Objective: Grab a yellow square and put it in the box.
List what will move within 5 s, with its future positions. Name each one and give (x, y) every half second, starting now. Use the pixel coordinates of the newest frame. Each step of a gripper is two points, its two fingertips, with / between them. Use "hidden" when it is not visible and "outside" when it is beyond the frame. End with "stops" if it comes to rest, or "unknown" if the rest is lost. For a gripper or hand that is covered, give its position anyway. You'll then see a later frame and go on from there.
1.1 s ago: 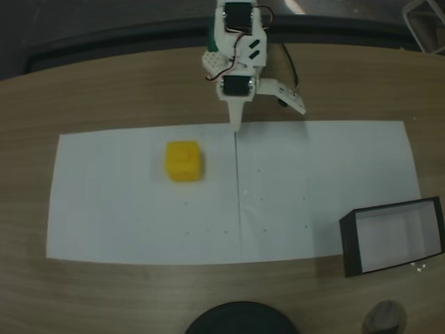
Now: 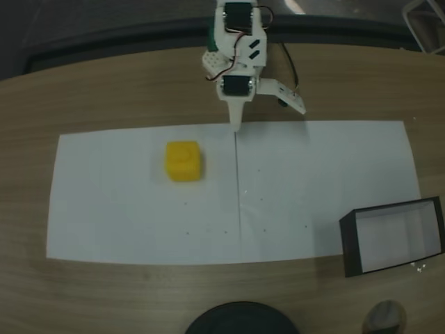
white robot gripper: (236, 131)/(236, 124) (236, 131)/(236, 124) (236, 131)/(236, 124) (236, 131)/(236, 124) (236, 131)/(236, 124) (236, 131)/(236, 124) (236, 131)/(236, 124) (235, 131)/(236, 124) (214, 131)/(219, 124) (181, 139)/(192, 126) (172, 169)/(186, 143)

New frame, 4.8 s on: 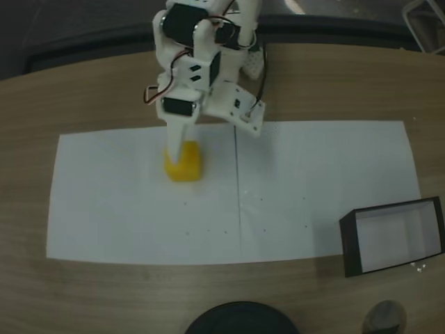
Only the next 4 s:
yellow cube block: (184, 161) (184, 161) (215, 181) (354, 165) (430, 166) (418, 195) (406, 225) (392, 233) (389, 234)
white robot gripper: (174, 162)/(187, 140) (170, 180)/(184, 148) (211, 197)/(217, 165) (358, 170)/(344, 153) (442, 167)/(416, 155) (438, 200)/(408, 181) (435, 232)/(400, 206) (418, 177)/(406, 169) outside

